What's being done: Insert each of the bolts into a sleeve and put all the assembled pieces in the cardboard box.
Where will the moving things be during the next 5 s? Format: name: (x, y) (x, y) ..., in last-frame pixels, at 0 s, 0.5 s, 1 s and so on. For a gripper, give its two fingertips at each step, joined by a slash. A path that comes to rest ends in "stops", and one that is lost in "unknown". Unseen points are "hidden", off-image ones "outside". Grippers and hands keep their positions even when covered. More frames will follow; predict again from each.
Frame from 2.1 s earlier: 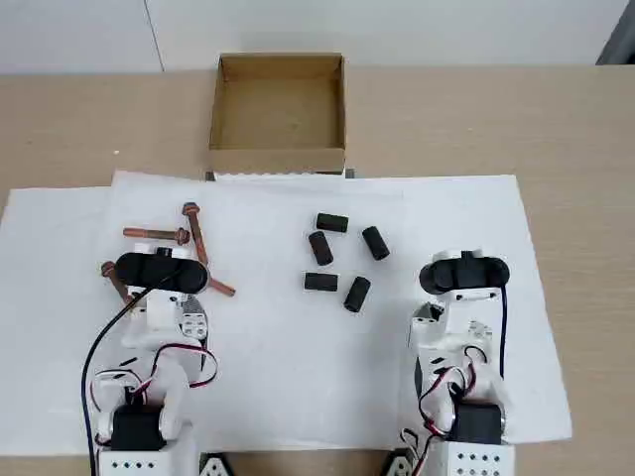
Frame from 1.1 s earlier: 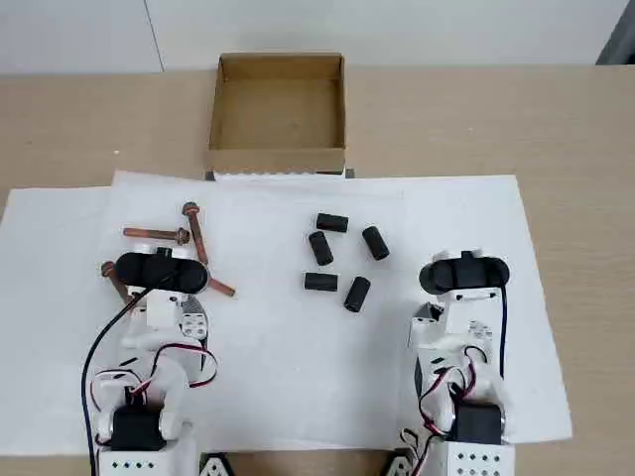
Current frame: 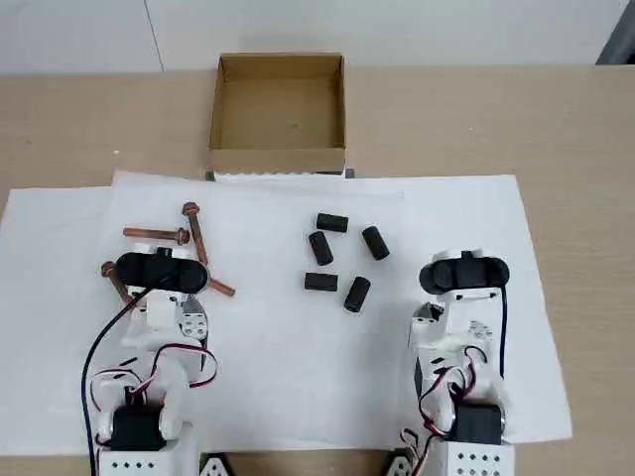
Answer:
left gripper: (179, 279)/(186, 279) (171, 260)/(179, 260) (121, 266)/(130, 265) (84, 247)/(93, 245) (91, 248)/(100, 246) (103, 256)/(112, 254) (112, 257)/(121, 255) (115, 258)/(124, 256) stops
right gripper: (437, 288)/(444, 288) (437, 288)/(444, 288) (437, 288)/(444, 288) (437, 288)/(444, 288) (439, 281)/(446, 281) (443, 268)/(451, 268) (402, 236)/(411, 234) (364, 220)/(383, 215) (359, 238)/(385, 229) (361, 248)/(385, 238) (365, 240)/(382, 232)

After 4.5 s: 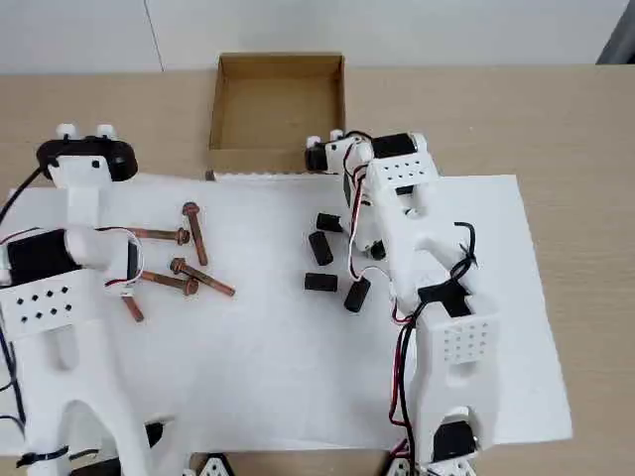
black cylindrical sleeve: (375, 243) (373, 237) (388, 221) (427, 217) (459, 239) (465, 243) (465, 242) (465, 241) (471, 234) (479, 224) hidden
rusty flange bolt: (195, 233) (195, 233) (195, 233) (195, 233) (195, 233) (195, 233) (195, 233) (194, 234) (202, 217) (210, 190) (198, 193)
left gripper: (115, 258)/(124, 256) (116, 259)/(125, 257) (124, 256)/(133, 255) (144, 240)/(155, 240) (168, 214)/(183, 214) (176, 216)/(197, 215) (181, 223)/(202, 222) (186, 224)/(200, 224) (197, 206)/(209, 207) (205, 177)/(217, 178) (192, 178)/(206, 179)
right gripper: (361, 248)/(385, 238) (365, 240)/(382, 232) (379, 221)/(397, 214) (417, 214)/(437, 211) (449, 233)/(470, 236) (455, 236)/(476, 240) (455, 235)/(476, 239) (455, 234)/(476, 238) (461, 228)/(482, 232) (471, 236)/(494, 240) (473, 264)/(497, 268)

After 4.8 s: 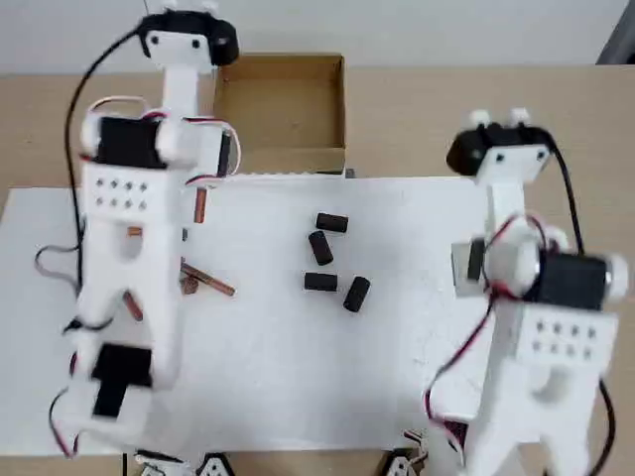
black cylindrical sleeve: hidden hidden (479, 272) (407, 276) (349, 280) hidden hidden hidden hidden hidden hidden
rusty flange bolt: (202, 185) (191, 205) (180, 225) (183, 247) (188, 263) (199, 260) (215, 262) (227, 264) (236, 266) (249, 277) (263, 291)
left gripper: (197, 170)/(210, 171) (185, 191)/(199, 192) (172, 213)/(189, 213) (175, 236)/(193, 234) (180, 254)/(199, 250) (191, 253)/(213, 247) (207, 255)/(231, 248) (218, 256)/(244, 249) (227, 258)/(253, 253) (240, 268)/(264, 264) (253, 280)/(276, 279)
right gripper: (474, 262)/(498, 266) (471, 267)/(495, 271) (467, 273)/(491, 277) (396, 279)/(418, 276) (328, 290)/(349, 278) (282, 312)/(299, 296) (272, 314)/(287, 297) (268, 312)/(283, 295) stops

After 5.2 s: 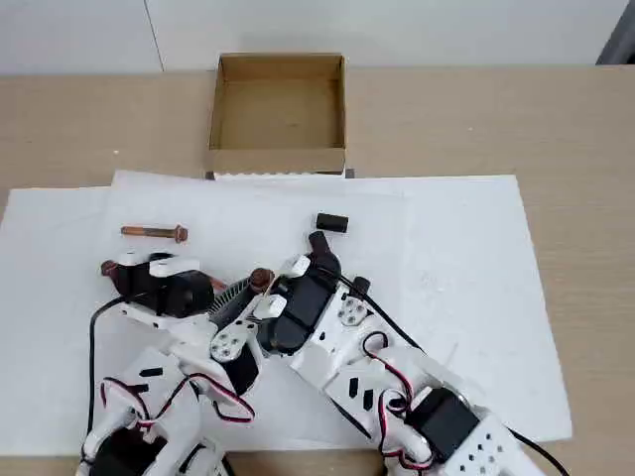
black cylindrical sleeve: hidden hidden hidden hidden hidden (401, 231) hidden hidden hidden hidden (317, 127)
rusty flange bolt: (263, 291) (268, 297) (282, 291) hidden hidden (401, 228) hidden hidden hidden (317, 124) (317, 124)
left gripper: (253, 278)/(276, 280) (254, 273)/(281, 292) (227, 261)/(245, 274) (187, 253)/(196, 254) (178, 265)/(186, 265) (184, 278)/(190, 278) stops
right gripper: (264, 310)/(279, 294) (265, 310)/(279, 294) (276, 302)/(291, 285) (332, 282)/(351, 269) (381, 255)/(403, 248) (381, 224)/(403, 218) (353, 190)/(374, 183) (326, 155)/(346, 148) (308, 132)/(329, 125) (311, 133)/(335, 124) (324, 137)/(349, 128)

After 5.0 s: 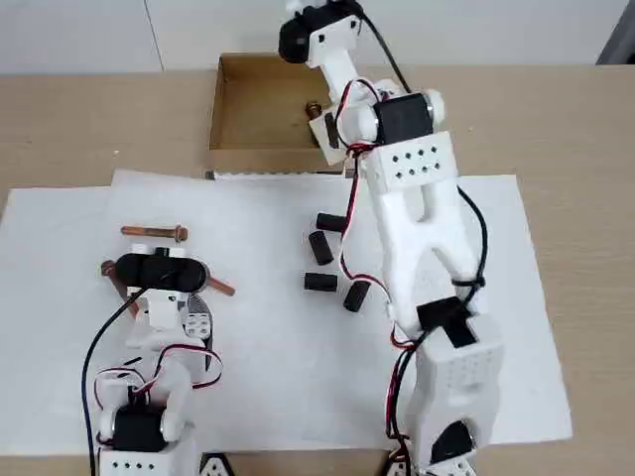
black cylindrical sleeve: (357, 294) (357, 294) (357, 294) (357, 294) (357, 294) (357, 294) (357, 294) (351, 271) (353, 233) hidden (418, 313)
left gripper: (184, 278)/(190, 278) (184, 278)/(190, 278) (184, 278)/(190, 278) (184, 278)/(190, 278) (184, 278)/(190, 278) (184, 278)/(190, 278) (184, 278)/(190, 278) (184, 278)/(190, 278) (184, 278)/(190, 278) (184, 278)/(190, 278) (175, 260)/(183, 260)
right gripper: (325, 137)/(350, 128) (353, 152)/(380, 144) (371, 213)/(398, 211) (366, 258)/(392, 263) (349, 284)/(375, 292) (343, 289)/(369, 297) (346, 290)/(367, 298) (341, 267)/(362, 274) (342, 229)/(365, 236) (378, 257)/(402, 264) (403, 303)/(425, 309)

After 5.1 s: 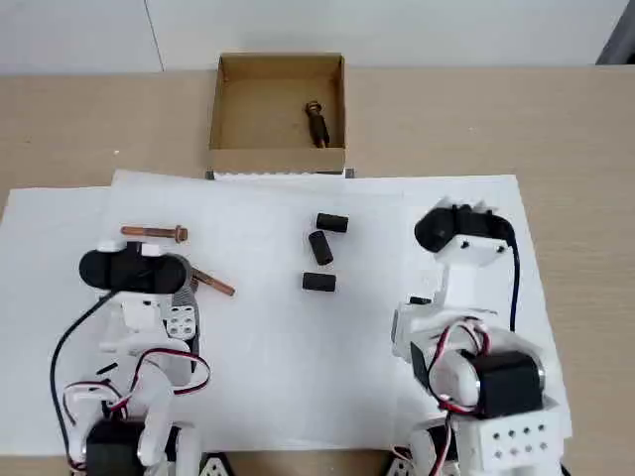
black cylindrical sleeve: (418, 313) (416, 308) (415, 302) (414, 296) (414, 292) (414, 292) (414, 289) (416, 282) (419, 273) (424, 287) (424, 291)
rusty flange bolt: hidden hidden hidden hidden (122, 291) (122, 291) (120, 291) (123, 281) (132, 265) (148, 256) (156, 258)
left gripper: (173, 256)/(181, 256) (114, 249)/(124, 247) (113, 259)/(124, 256) (113, 269)/(125, 265) (107, 278)/(122, 273) (101, 281)/(121, 275) (107, 283)/(122, 278) (115, 272)/(126, 269) (124, 254)/(136, 251) (141, 242)/(155, 241) (149, 248)/(166, 246)
right gripper: (407, 312)/(429, 318) (405, 307)/(427, 313) (404, 301)/(426, 307) (403, 295)/(425, 301) (403, 291)/(425, 297) (403, 291)/(425, 297) (403, 288)/(425, 294) (404, 281)/(427, 287) (407, 272)/(431, 278) (411, 287)/(437, 290) (410, 289)/(437, 290)

